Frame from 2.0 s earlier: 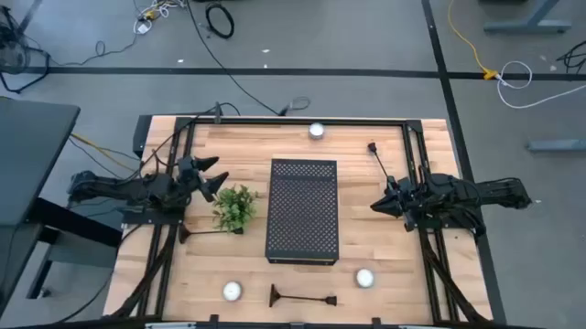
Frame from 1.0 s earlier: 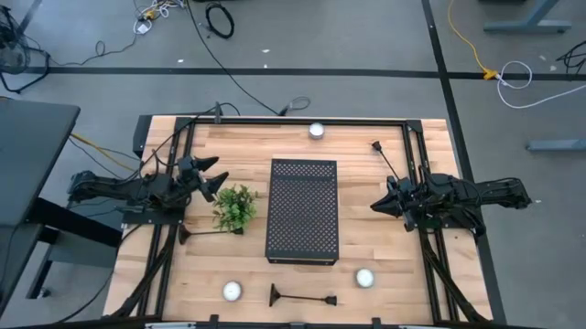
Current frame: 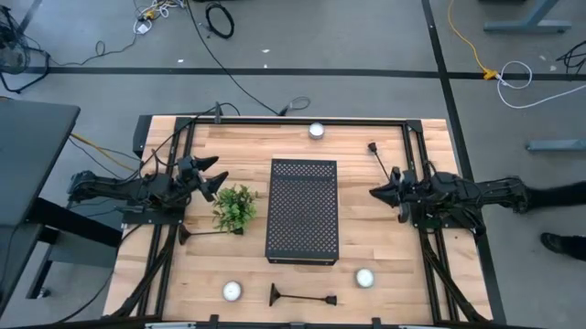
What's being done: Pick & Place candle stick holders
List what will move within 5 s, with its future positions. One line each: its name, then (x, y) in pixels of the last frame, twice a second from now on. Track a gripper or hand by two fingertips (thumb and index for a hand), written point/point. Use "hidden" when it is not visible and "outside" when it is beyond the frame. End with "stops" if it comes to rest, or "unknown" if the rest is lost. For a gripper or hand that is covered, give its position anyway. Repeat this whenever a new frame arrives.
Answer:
black candlestick holder: (383, 169) (382, 170) (385, 169) (389, 168) (387, 169) (381, 168) (362, 162) (342, 155) (320, 154) (307, 160) (303, 180)
human hand: outside (546, 121)/(544, 129) (484, 69)/(483, 78) (453, 3)/(452, 9) outside outside outside outside outside outside outside
robot's right gripper: (369, 192)/(369, 190) (385, 154)/(385, 153) (393, 150)/(395, 149) (378, 159)/(387, 155) (381, 167)/(393, 160) (376, 166)/(382, 162) (366, 155)/(366, 154) (333, 136)/(333, 136) (310, 144)/(310, 144) (298, 153)/(298, 153) (296, 161)/(296, 160)

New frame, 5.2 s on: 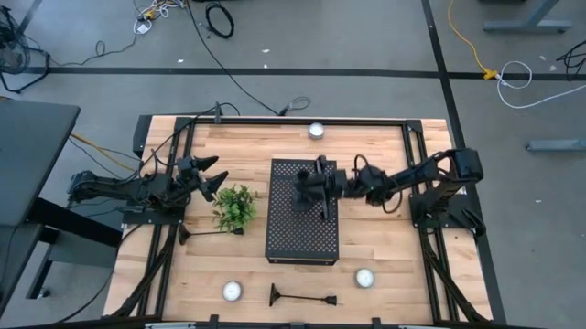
black candlestick holder: (302, 191) (302, 207) (301, 224) (300, 240) (302, 239) (306, 236) (313, 232) (318, 229) (319, 229) (318, 230) (306, 235)
robot's right gripper: (294, 189)/(294, 189) (300, 229)/(300, 229) (291, 240)/(291, 239) (293, 240)/(293, 240) (292, 240)/(292, 237) (294, 241)/(294, 230) (302, 252)/(302, 231) (308, 241)/(311, 222) (303, 224)/(305, 215) (300, 223)/(300, 223) (288, 230)/(288, 230)

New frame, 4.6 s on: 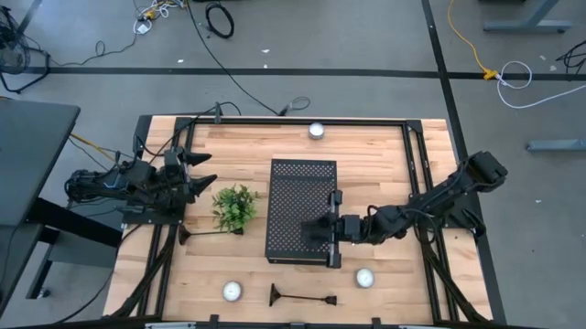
black candlestick holder: (316, 232) (304, 236) stops
robot's left gripper: (213, 156)/(218, 176) (213, 156)/(218, 176) (214, 158)/(219, 178) (214, 158)/(219, 178) (214, 158)/(219, 178) (214, 158)/(219, 178) (214, 158)/(219, 178) (214, 158)/(219, 178) (214, 158)/(219, 178) (219, 171)/(219, 192) (222, 188)/(223, 208)
robot's right gripper: (298, 225)/(298, 225) (287, 231)/(287, 231) (283, 232)/(283, 232) (282, 234)/(282, 234) (281, 238)/(281, 235) (281, 246)/(281, 227) (283, 257)/(284, 229) (299, 242)/(307, 217) (329, 237)/(338, 213) (336, 232)/(344, 209) (336, 231)/(344, 209)

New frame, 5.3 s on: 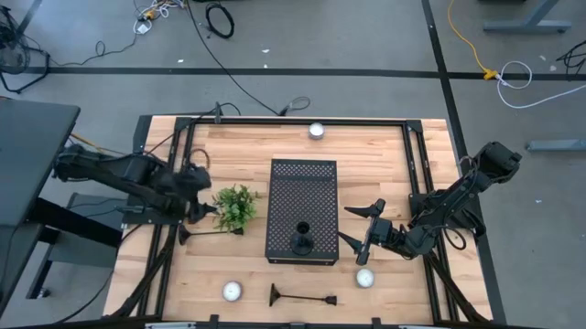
black candlestick holder: (210, 233) (210, 233) (210, 233) (210, 233) (210, 233) (210, 233) (210, 233) (210, 233) (210, 235) (212, 239) (218, 244)
robot's left gripper: (210, 188)/(215, 210) (205, 204)/(207, 229) (205, 217)/(208, 241) (204, 219)/(206, 242) (208, 218)/(210, 241) (209, 220)/(211, 241) (210, 224)/(212, 241) (209, 231)/(209, 238) (208, 236)/(208, 236) (211, 244)/(211, 244) (217, 245)/(217, 245)

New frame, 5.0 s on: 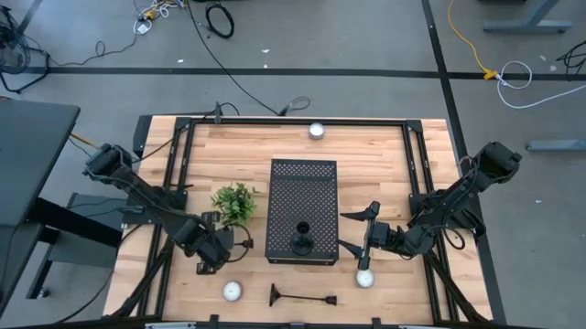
black candlestick holder: (218, 244) (223, 239) (223, 239) (227, 239) (234, 217) (240, 195) (239, 201) (246, 225) (258, 236) (270, 235) (274, 237)
robot's left gripper: (217, 245)/(217, 245) (224, 240)/(224, 241) (232, 236)/(232, 236) (242, 242)/(242, 242) (259, 235)/(259, 236) (257, 197)/(257, 198) (250, 203)/(250, 203) (257, 233)/(256, 234) (270, 239)/(270, 240) (283, 239)/(283, 240) (285, 239)/(285, 240)

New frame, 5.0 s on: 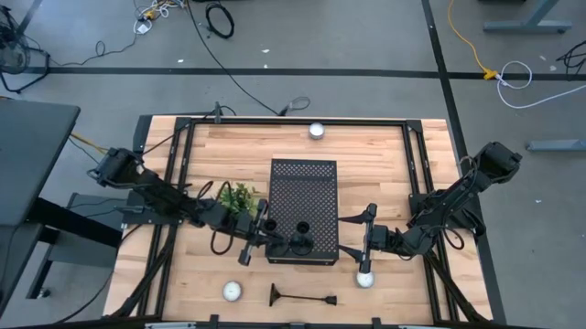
robot's left gripper: (285, 239)/(285, 240) (286, 238)/(285, 240) (286, 237)/(285, 240) (287, 234)/(284, 243) (288, 230)/(283, 247) (285, 230)/(280, 248) (268, 231)/(262, 248) (256, 254)/(248, 271) (253, 258)/(245, 274) stops
robot's right gripper: (334, 245)/(338, 220) (334, 245)/(338, 220) (334, 245)/(338, 220) (334, 245)/(338, 220) (334, 245)/(338, 220) (336, 261)/(334, 235) (343, 275)/(335, 248) (345, 278)/(335, 252) (343, 276)/(334, 253) (343, 271)/(335, 249) (343, 274)/(336, 254)

